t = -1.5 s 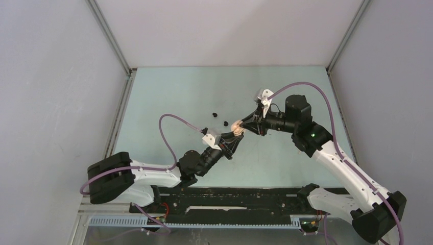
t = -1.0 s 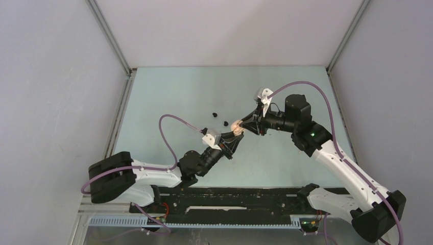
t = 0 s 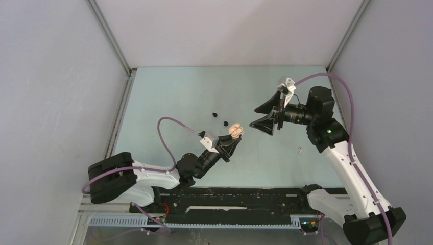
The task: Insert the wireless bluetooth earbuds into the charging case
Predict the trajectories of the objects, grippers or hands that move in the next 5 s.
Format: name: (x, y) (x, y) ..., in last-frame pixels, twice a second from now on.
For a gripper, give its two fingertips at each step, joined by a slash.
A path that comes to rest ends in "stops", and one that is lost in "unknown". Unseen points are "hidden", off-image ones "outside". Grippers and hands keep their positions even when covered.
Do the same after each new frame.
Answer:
pink charging case: (235, 130) (237, 138) (238, 146) (239, 150) (239, 151) (239, 152) (239, 152) (239, 152) (241, 152) stops
pink earbud: (239, 129) (240, 138) (242, 146) (242, 150) (242, 152) (242, 153) (243, 153) (243, 153) (244, 153) stops
robot's left gripper: (238, 135)/(240, 137) (238, 147)/(239, 149) (239, 153)/(241, 155) (240, 155)/(241, 157) (239, 156)/(241, 158) (240, 156)/(241, 159) stops
robot's right gripper: (250, 123)/(254, 110) (267, 131)/(275, 121) (292, 146)/(299, 144) (298, 140)/(306, 139) (297, 143)/(304, 142) (298, 146)/(303, 146) (299, 150)/(303, 149) stops

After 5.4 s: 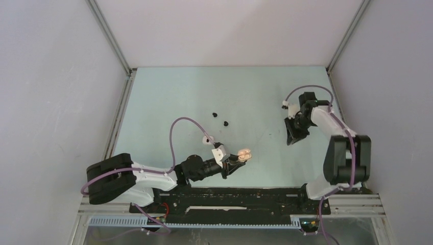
pink earbud: (290, 144) (264, 135) (253, 138) (246, 144) (243, 147) (242, 145) (241, 145) (240, 146) (239, 146) stops
robot's left gripper: (244, 160)/(245, 162) (247, 161)/(248, 163) (248, 162)/(249, 164) (245, 161)/(245, 164) (247, 155)/(248, 157) (247, 153)/(248, 155) (246, 152)/(247, 154) (246, 151)/(247, 153) (244, 152)/(246, 154) (244, 153)/(245, 155) (245, 156)/(246, 158)
robot's right gripper: (289, 143)/(290, 143) (264, 132)/(265, 131) (252, 147)/(252, 145) (246, 146)/(246, 144) (242, 148)/(242, 146) stops

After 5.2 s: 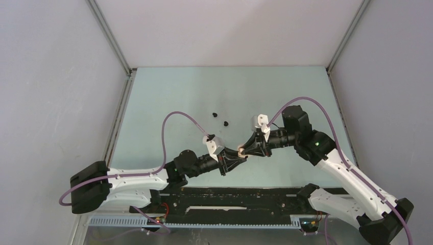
pink charging case: (244, 152) (244, 151) (244, 151) (244, 150) (244, 153) (244, 155) (244, 154) (244, 152) (237, 137) (243, 137) (250, 139)
robot's left gripper: (245, 156)/(246, 158) (246, 156)/(247, 158) (246, 156)/(247, 158) (246, 155)/(247, 157) (244, 158)/(245, 160) (243, 161)/(244, 163) (244, 159)/(245, 161) (243, 158)/(245, 160) (236, 141)/(237, 142) (252, 140)/(254, 140) (246, 144)/(253, 144)
robot's right gripper: (241, 152)/(241, 149) (240, 152)/(240, 150) (241, 153)/(240, 149) (244, 156)/(243, 149) (251, 164)/(248, 147) (249, 168)/(246, 150) (251, 168)/(249, 150) (247, 167)/(245, 150) (253, 144)/(260, 128) (263, 130)/(274, 117) (262, 131)/(273, 119)

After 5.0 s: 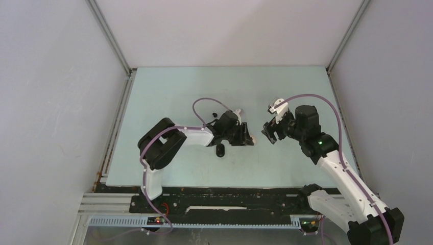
black charging case: (221, 150) (221, 150) hidden hidden (227, 150) (227, 150) (227, 150) (227, 148) (233, 142) (240, 142) (242, 144)
robot's left gripper: (246, 144)/(253, 144) (227, 145)/(235, 145) (212, 149)/(222, 150) (223, 151)/(233, 153) (215, 147)/(225, 149) (191, 143)/(201, 142) (184, 146)/(196, 145) (184, 145)/(197, 144) (198, 141)/(208, 141) (227, 141)/(234, 143) (237, 146)/(241, 146)
robot's right gripper: (262, 131)/(273, 119) (262, 131)/(273, 119) (262, 131)/(273, 119) (262, 131)/(273, 119) (262, 131)/(271, 120) (233, 144)/(238, 134) (222, 155)/(228, 144) (226, 153)/(230, 146) (234, 147)/(237, 140) (243, 149)/(245, 140) (243, 149)/(245, 141)

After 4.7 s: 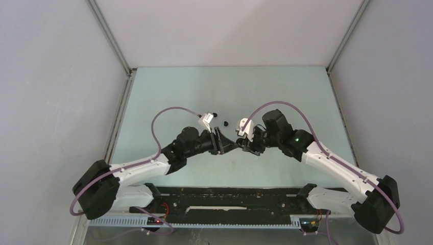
black charging case: (242, 143) (242, 144) (242, 145) (242, 151) (242, 157) (243, 160) (243, 162) (244, 163) (245, 165) (245, 167) (246, 168)
robot's left gripper: (232, 145)/(238, 145) (239, 147)/(242, 147) (242, 148)/(243, 149) (237, 162)/(238, 164) (240, 160)/(241, 163) (241, 162)/(241, 165) (242, 166)/(243, 171) (243, 167)/(244, 171) (246, 167)/(247, 170) stops
robot's right gripper: (243, 149)/(245, 140) (243, 150)/(244, 141) (243, 155)/(245, 141) (248, 156)/(247, 143) (247, 166)/(245, 155) (246, 165)/(245, 161) (246, 168)/(245, 163) (247, 168)/(246, 163) (247, 169)/(246, 164) (247, 168)/(246, 160) (247, 162)/(246, 155)

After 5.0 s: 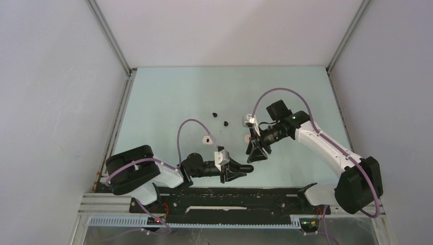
robot's left gripper: (246, 169)/(247, 173) (247, 171)/(247, 175) (244, 165)/(245, 169) (243, 165)/(244, 168) (240, 162)/(242, 168) (239, 160)/(241, 166) (240, 162)/(241, 169) (240, 160)/(242, 166) (241, 162)/(242, 167) stops

